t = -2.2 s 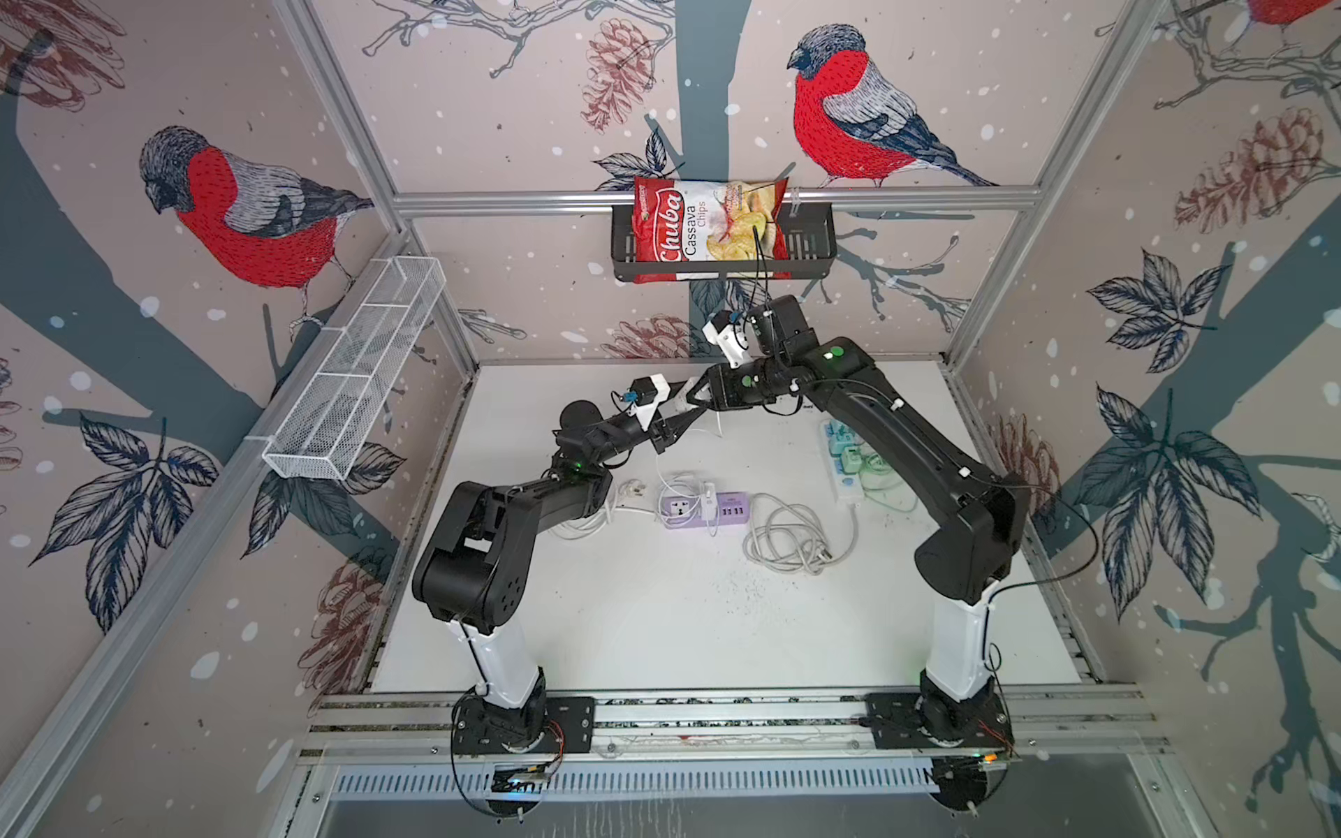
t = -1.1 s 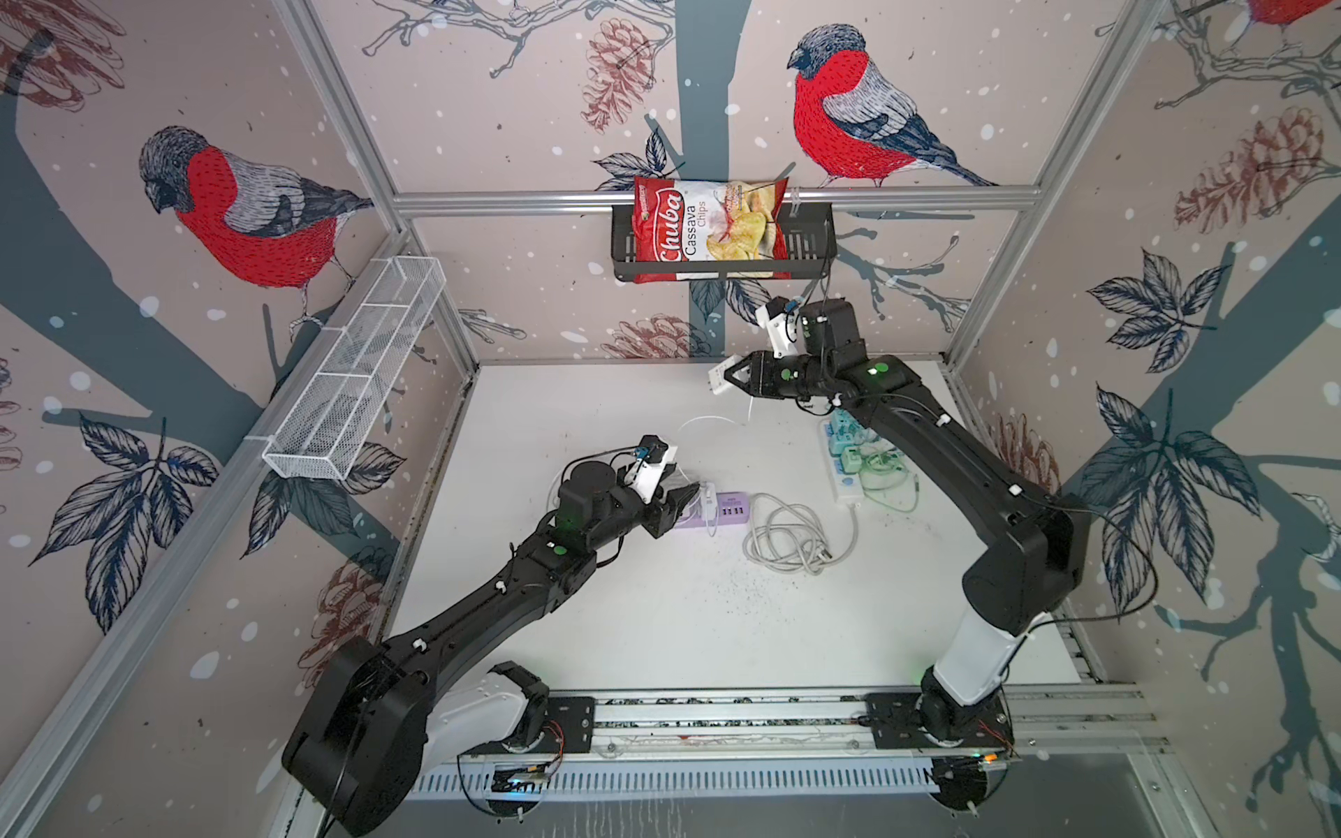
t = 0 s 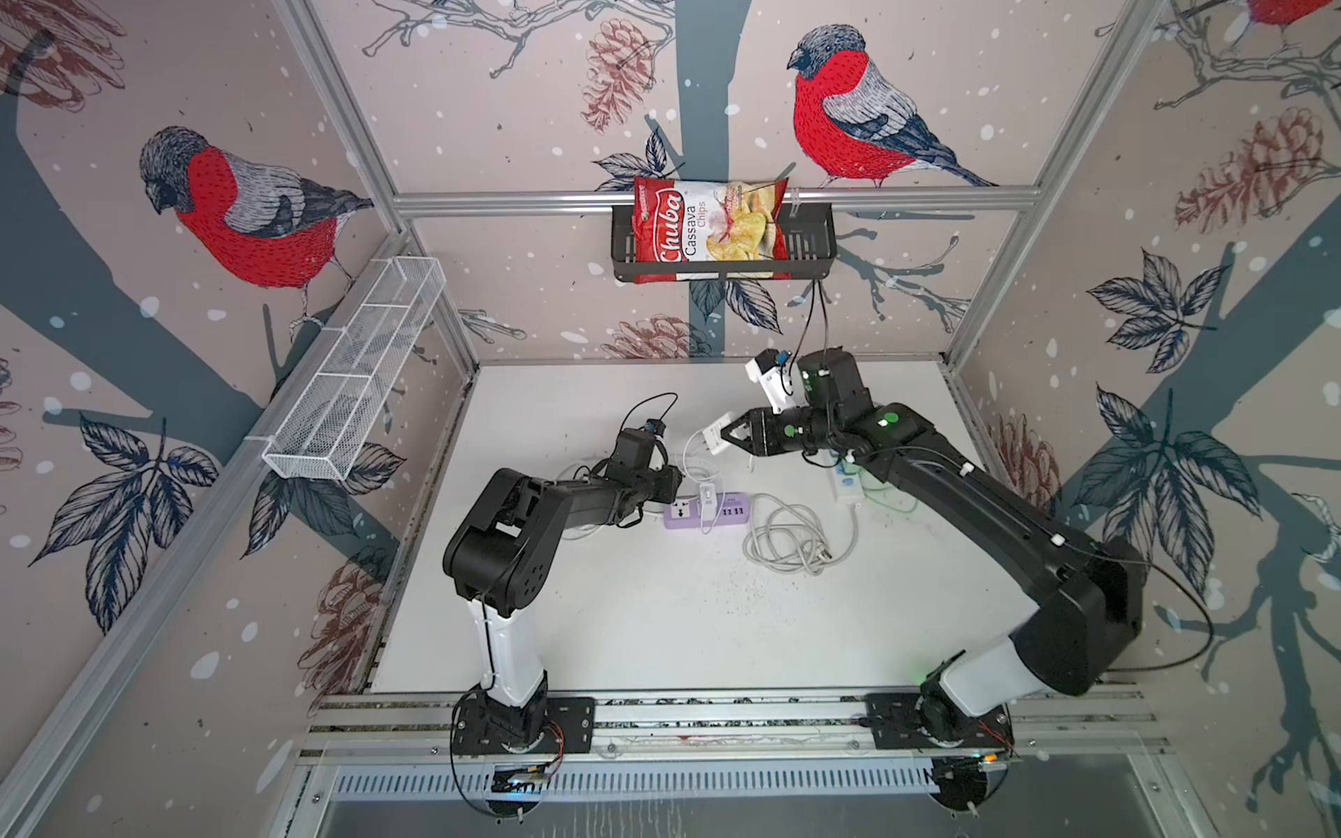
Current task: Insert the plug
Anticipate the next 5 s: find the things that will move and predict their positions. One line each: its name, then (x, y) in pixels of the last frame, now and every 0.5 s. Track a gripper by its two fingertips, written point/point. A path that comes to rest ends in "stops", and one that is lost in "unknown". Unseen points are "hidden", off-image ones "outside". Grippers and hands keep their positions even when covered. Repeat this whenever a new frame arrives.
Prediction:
white plug adapter: (717, 436) (707, 456) (697, 476) (689, 493) (683, 502) (676, 507) (667, 511) stops
purple power strip: (706, 509) (700, 515) (693, 520) (690, 531) (691, 543) stops
robot's left gripper: (665, 475)/(682, 477) (672, 460)/(689, 463) (658, 476)/(676, 477) (660, 514)/(678, 516) (637, 474)/(661, 475) (636, 481)/(662, 482) (627, 493)/(656, 491) (604, 486)/(634, 481) (597, 494)/(628, 489) stops
robot's right gripper: (723, 433)/(733, 432) (716, 471)/(726, 468) (691, 478)/(702, 475) (689, 495)/(701, 491) (684, 507)/(695, 502) (666, 511)/(674, 500) (667, 520)/(672, 508) (658, 526)/(661, 513) (657, 540)/(660, 528) (658, 529)/(662, 518) (663, 527)/(667, 515)

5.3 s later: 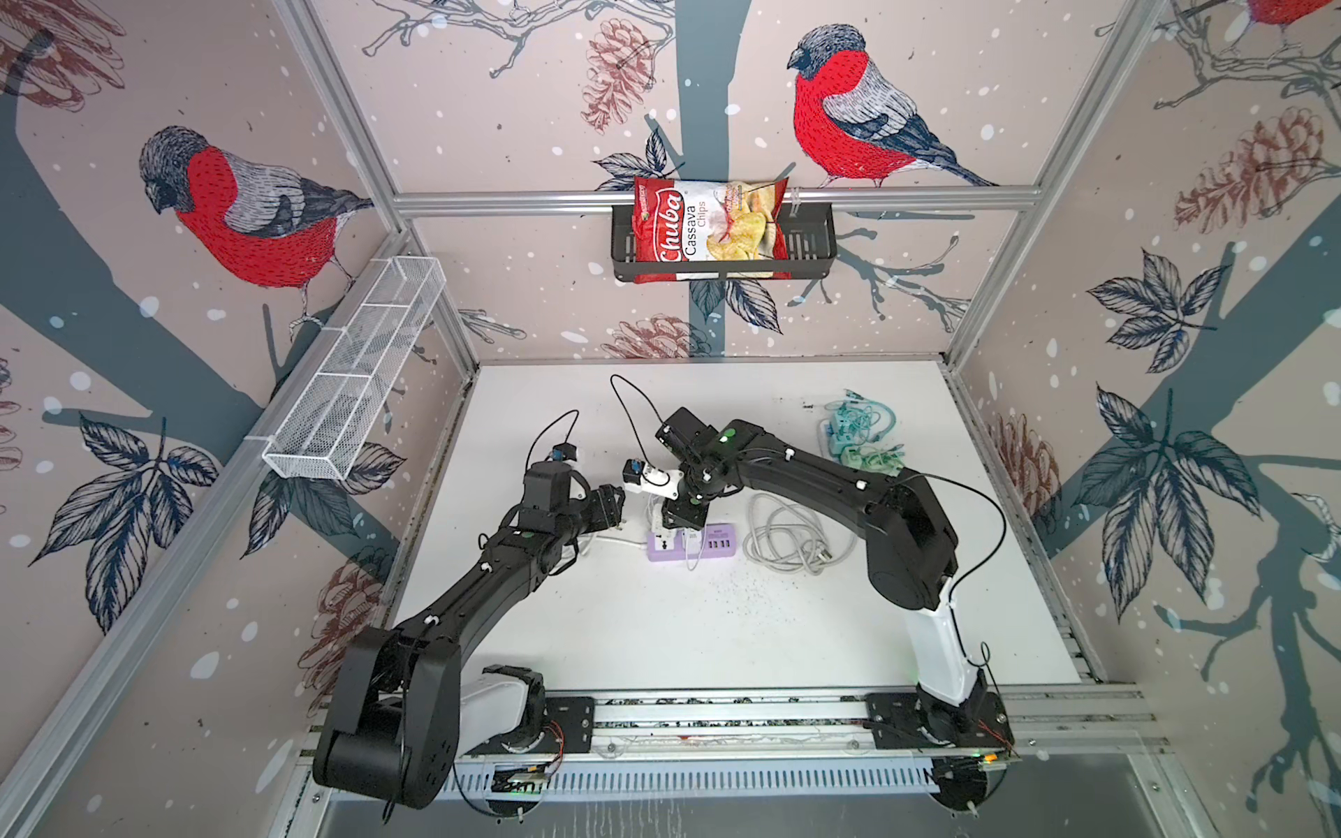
white plug adapter: (664, 517) (664, 522) (668, 526) (668, 526) (668, 526) (668, 526) (668, 527) (670, 528) (685, 534) (704, 547) (701, 547)
purple power strip: (691, 543) (691, 543) (696, 547) (696, 547) (696, 547) (696, 547) (696, 547) (698, 547) (710, 551) (729, 566) (729, 566)
coiled white cord: (794, 538) (794, 538) (794, 538) (794, 538) (794, 538) (794, 538) (794, 538) (794, 538) (805, 543) (821, 551) (821, 551)
robot's left gripper: (593, 501)/(624, 494) (606, 502)/(633, 496) (631, 513)/(653, 511) (641, 519)/(658, 518) (642, 510)/(654, 509) (642, 505)/(653, 504) (646, 500)/(656, 499) (656, 515)/(666, 515) (677, 520)/(686, 520) (694, 535)/(703, 536) (677, 528)/(691, 529)
robot's right gripper: (668, 526)/(672, 514) (665, 530)/(668, 517) (669, 534)/(672, 521) (670, 534)/(673, 521) (672, 537)/(675, 524) (669, 533)/(672, 521) (670, 536)/(672, 522) (677, 534)/(679, 521) (690, 538)/(693, 525) (709, 551)/(712, 538) (706, 553)/(709, 539)

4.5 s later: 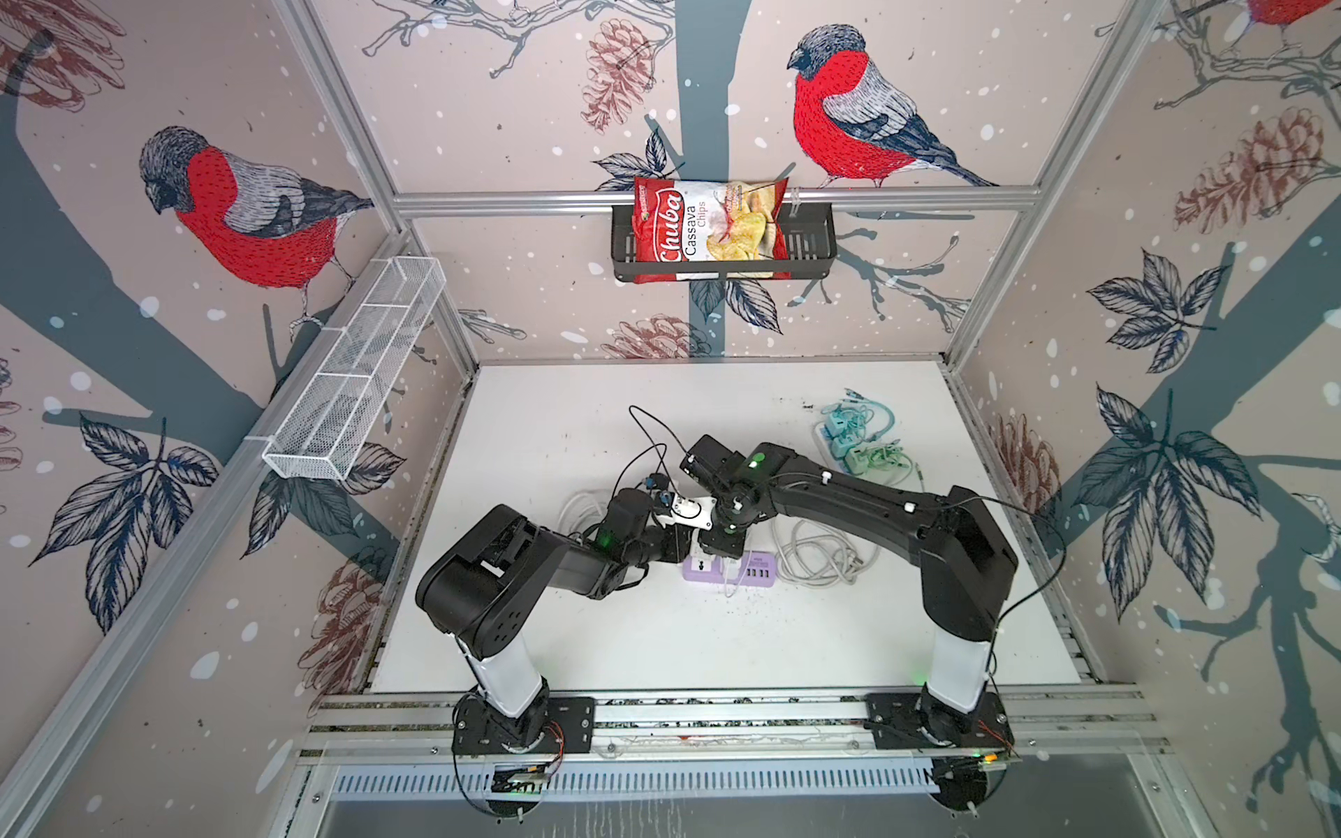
robot's left gripper: (694, 535)/(703, 536) (677, 528)/(691, 529) (639, 518)/(664, 516) (586, 510)/(621, 503) (570, 493)/(612, 486) (536, 488)/(590, 474) (504, 498)/(559, 478) (488, 519)/(542, 494) (491, 508)/(545, 490) (504, 497)/(558, 485) (508, 498)/(561, 488)
robot's right gripper: (709, 551)/(712, 538) (706, 553)/(709, 539) (706, 549)/(710, 536) (697, 551)/(701, 538) (683, 552)/(692, 527) (697, 495)/(716, 467) (846, 428)/(904, 435) (923, 466)/(973, 502) (931, 482)/(983, 518) (910, 482)/(966, 503) (903, 454)/(956, 470)

